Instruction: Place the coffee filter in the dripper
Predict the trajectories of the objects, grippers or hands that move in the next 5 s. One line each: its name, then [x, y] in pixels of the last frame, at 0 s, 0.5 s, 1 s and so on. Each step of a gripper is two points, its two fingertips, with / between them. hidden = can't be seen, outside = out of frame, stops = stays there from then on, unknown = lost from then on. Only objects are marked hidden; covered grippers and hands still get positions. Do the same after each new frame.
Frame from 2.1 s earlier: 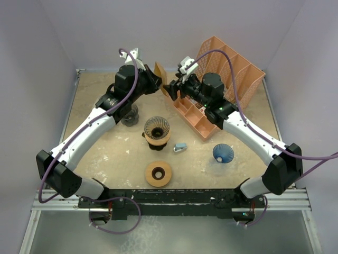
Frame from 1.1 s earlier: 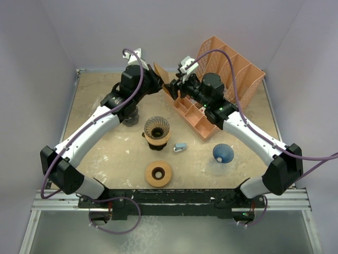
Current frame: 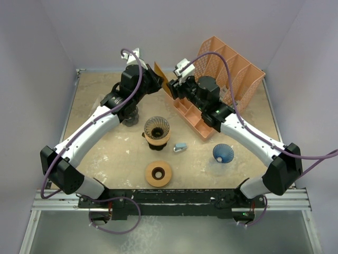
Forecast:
brown paper coffee filter: [162, 78] [162, 78] [162, 78] [164, 76] [166, 74] [164, 83] [161, 107] [161, 120] [162, 123] stops
robot's left gripper: [162, 79]/[163, 79] [162, 79]/[163, 78] [163, 78]/[164, 78] [163, 79]/[164, 79] [162, 85]/[169, 86] [148, 107]/[153, 123] [144, 114]/[144, 131] [146, 119]/[144, 136] [151, 122]/[148, 137] [154, 124]/[150, 139] [155, 127]/[151, 142]
robot's right gripper: [167, 83]/[176, 75] [166, 85]/[174, 78] [167, 83]/[174, 78] [169, 79]/[171, 78] [171, 77]/[171, 77] [171, 86]/[171, 86] [164, 109]/[164, 109] [162, 120]/[162, 120] [161, 122]/[161, 121] stops

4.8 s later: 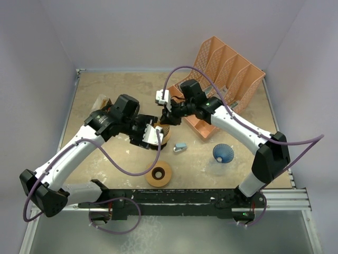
robot's left gripper: [154, 126]/[150, 141] [155, 128]/[151, 143] [156, 129]/[152, 143] [156, 131]/[152, 144] [156, 134]/[152, 146] [156, 135]/[152, 148] [156, 136]/[152, 148] [156, 136]/[152, 149] [156, 137]/[153, 149] [157, 136]/[153, 149] [157, 132]/[153, 145]
robot's right gripper: [160, 123]/[160, 120] [159, 124]/[160, 119] [159, 120]/[161, 111] [160, 118]/[163, 108] [162, 119]/[165, 109] [161, 122]/[165, 111] stops

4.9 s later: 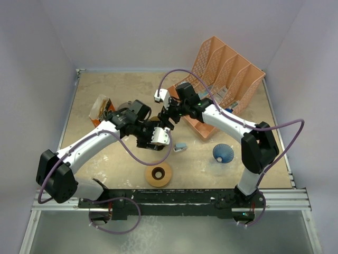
robot's left gripper: [157, 133]/[153, 146] [156, 132]/[152, 146] [155, 132]/[151, 146] [154, 135]/[150, 149] [157, 136]/[153, 149] [157, 136]/[153, 150] [156, 135]/[152, 149] [157, 132]/[153, 147] [153, 122]/[152, 139] [132, 99]/[141, 112] [118, 92]/[129, 97]
robot's right gripper: [161, 126]/[165, 113] [160, 124]/[165, 110] [161, 122]/[165, 109] [162, 120]/[167, 108] [163, 122]/[167, 110] [162, 123]/[167, 111] [161, 125]/[165, 110] [161, 123]/[166, 109] [165, 115]/[170, 98] [185, 104]/[192, 86] [194, 101]/[204, 85]

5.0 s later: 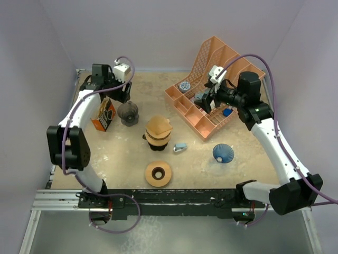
smoky glass carafe: [128, 114] [128, 114] [130, 119] [127, 130] stops
robot's left gripper: [119, 93]/[130, 98] [123, 104]/[129, 108] [124, 113]/[125, 115] [120, 124]/[122, 126] [113, 119]/[122, 125] [117, 118]/[126, 131] [132, 148]/[131, 162] [154, 165]/[146, 177] [160, 176]/[150, 186] [157, 177]/[148, 187] [155, 178]/[149, 184]
robot's right gripper: [194, 101]/[204, 85] [195, 102]/[204, 86] [194, 102]/[203, 87] [194, 103]/[203, 87] [195, 104]/[205, 88] [198, 101]/[210, 86] [203, 99]/[216, 84] [207, 101]/[220, 85] stops

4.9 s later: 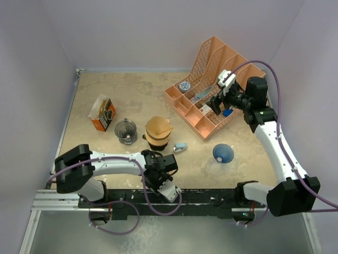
wooden ring holder: hidden hidden hidden [116, 132] [120, 130] [122, 129] stops
robot's left gripper: [156, 178]/[150, 185] [144, 171]/[139, 179] [129, 154]/[127, 163] [117, 136]/[119, 144] [124, 132]/[125, 140] [126, 132]/[127, 139] [127, 133]/[128, 140] [126, 129]/[128, 141] [124, 122]/[129, 136] [116, 107]/[126, 119] [111, 100]/[124, 110]
robot's right gripper: [207, 102]/[219, 87] [206, 103]/[218, 87] [205, 102]/[217, 86] [204, 102]/[215, 86] [204, 102]/[215, 85] [204, 102]/[215, 85] [204, 102]/[215, 85] [204, 102]/[215, 85] [205, 103]/[216, 85] [211, 116]/[219, 98] [221, 144]/[225, 129]

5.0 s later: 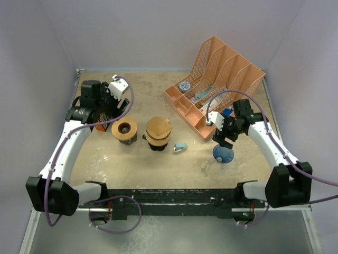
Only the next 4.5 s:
blue ribbed cone dripper: [223, 153] [223, 153] [218, 148] [206, 123] [171, 107] [143, 107] [126, 116] [126, 120] hidden hidden
robot's left gripper: [111, 99]/[124, 110] [111, 100]/[124, 110] [110, 99]/[124, 109] [108, 94]/[124, 105] [102, 79]/[120, 88] [89, 71]/[108, 81] [102, 100]/[111, 114] [110, 118]/[111, 133] [118, 124]/[116, 139] [125, 126]/[119, 139]
robot's right gripper: [221, 145]/[225, 130] [221, 146]/[223, 140] [219, 143]/[219, 142] [212, 107]/[212, 106] [174, 87]/[174, 86] [142, 99]/[143, 99] [128, 108]/[128, 108] [128, 112]/[128, 112] [128, 115]/[128, 115] [127, 117]/[127, 117]

